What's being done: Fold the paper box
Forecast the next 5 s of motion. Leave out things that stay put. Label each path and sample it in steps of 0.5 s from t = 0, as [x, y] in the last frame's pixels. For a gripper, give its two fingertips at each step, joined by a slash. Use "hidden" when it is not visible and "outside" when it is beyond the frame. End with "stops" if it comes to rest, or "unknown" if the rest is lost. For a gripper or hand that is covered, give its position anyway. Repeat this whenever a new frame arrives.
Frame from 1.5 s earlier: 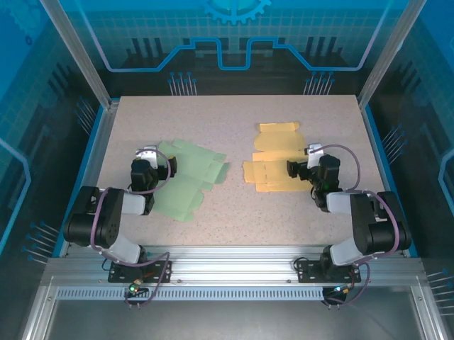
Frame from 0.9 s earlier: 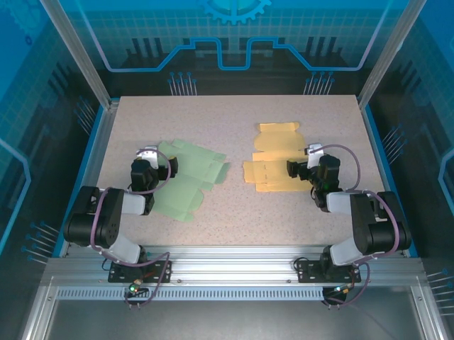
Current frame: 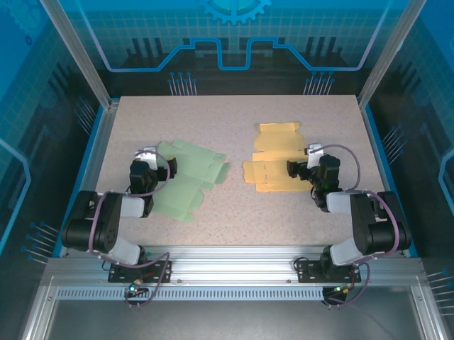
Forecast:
yellow paper box: [282, 160] [282, 160] [282, 160] [280, 159] [277, 158] [274, 156] [282, 127] [264, 113] [245, 130] [241, 137] [236, 138]
robot's left gripper: [147, 158]/[170, 158] [145, 143]/[170, 142] [192, 150]/[214, 154] [195, 148]/[217, 152] [195, 149]/[217, 153] [195, 144]/[218, 149] [200, 130]/[223, 140] [229, 102]/[241, 130] [249, 105]/[250, 133] [252, 110]/[250, 130] [252, 113]/[250, 129]
robot's right gripper: [292, 160]/[315, 155] [307, 147]/[332, 152] [322, 179]/[337, 194] [315, 166]/[326, 176] [313, 165]/[318, 170] [306, 166]/[313, 169] [310, 145]/[310, 146] [291, 125]/[291, 124] [276, 129]/[277, 129] [269, 130]/[269, 130] [263, 134]/[263, 133]

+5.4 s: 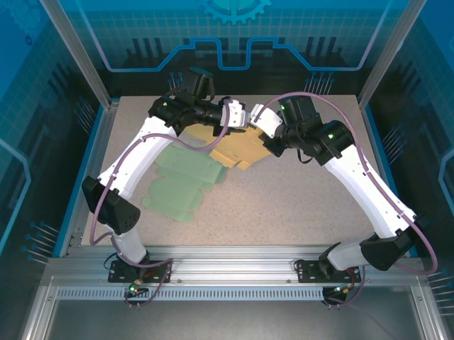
yellow paper box: [231, 138] [227, 133] [226, 124] [231, 114] [242, 110] [244, 128] [245, 139] [251, 138] [257, 138] [261, 145] [265, 155]
robot's left gripper: [252, 123]/[252, 126] [251, 117]/[251, 118] [227, 97]/[227, 98] [214, 84]/[214, 84] [207, 76]/[214, 103] [225, 94]/[233, 132] [235, 104]/[236, 131] [238, 124]/[238, 127] [243, 119]/[243, 120] [251, 128]/[251, 128] [251, 128]/[251, 128]
robot's right gripper: [262, 134]/[262, 133] [265, 140]/[279, 123] [272, 147]/[290, 127] [266, 139]/[273, 128] [273, 125]/[273, 125] [266, 135]/[266, 134] [267, 140]/[268, 139] [266, 142]/[266, 141] [270, 143]/[291, 117] [313, 114]/[345, 114] [303, 132]/[330, 138]

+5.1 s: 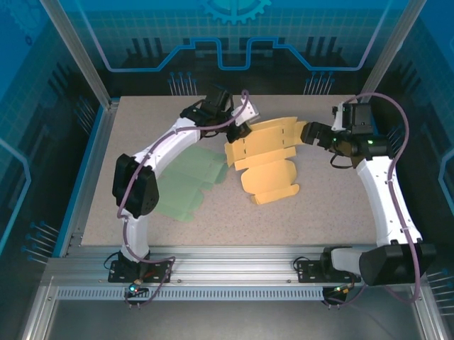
yellow paper box: [266, 157] [272, 161] [278, 166] [277, 167] [275, 169] [274, 172] [273, 169] [273, 165] stops
robot's left gripper: [251, 130]/[251, 131] [256, 152]/[256, 152] [260, 142]/[260, 143] [259, 144]/[259, 144] [258, 147]/[258, 147] [257, 149]/[257, 149] [254, 149]/[254, 149] [249, 143]/[250, 143] stops
robot's right gripper: [306, 134]/[332, 142] [302, 142]/[322, 152] [296, 136]/[311, 143] [285, 126]/[301, 131] [279, 139]/[291, 145] [280, 143]/[285, 147] [296, 153]/[305, 160] [294, 160]/[303, 167] [291, 152]/[299, 159] [288, 147]/[294, 152] [281, 153]/[283, 155]

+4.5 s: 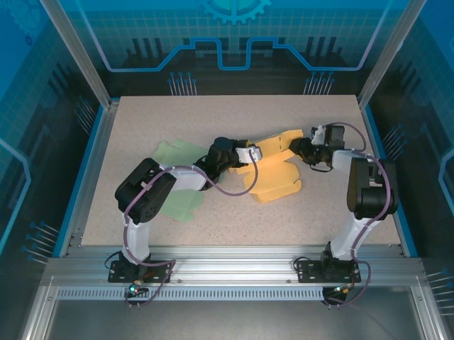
robot's right gripper: [288, 147]/[294, 152] [281, 153]/[283, 155] [286, 158]/[289, 160] [313, 152]/[316, 155] [310, 131]/[313, 135] [297, 140]/[299, 143] [291, 147]/[294, 150] [288, 157]/[292, 160] [285, 158]/[291, 161] [278, 157]/[285, 159] [279, 157]/[287, 159]

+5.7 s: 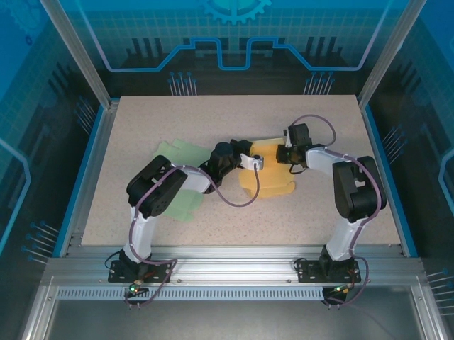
robot's left gripper: [252, 144]/[252, 145] [251, 131]/[257, 149] [220, 114]/[243, 130] [189, 126]/[216, 129] [203, 140]/[226, 141] [217, 135]/[238, 134] [217, 142]/[237, 142] [216, 144]/[237, 144] [214, 143]/[233, 143] [214, 142]/[233, 143] [209, 144]/[228, 145]

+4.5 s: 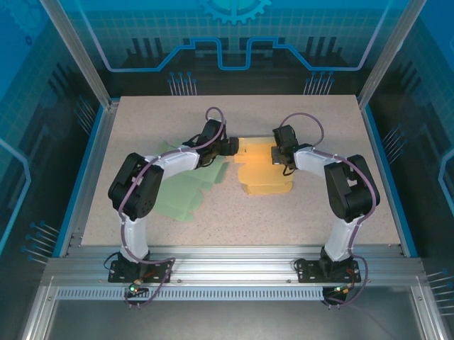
robot's left gripper: [214, 142]/[233, 143] [209, 144]/[228, 145] [222, 138]/[242, 142] [221, 140]/[243, 144] [212, 131]/[230, 131] [236, 143]/[251, 151] [236, 141]/[244, 144] [240, 144]/[245, 144] [229, 152]/[245, 151] [219, 162]/[239, 160] [226, 157]/[245, 153]

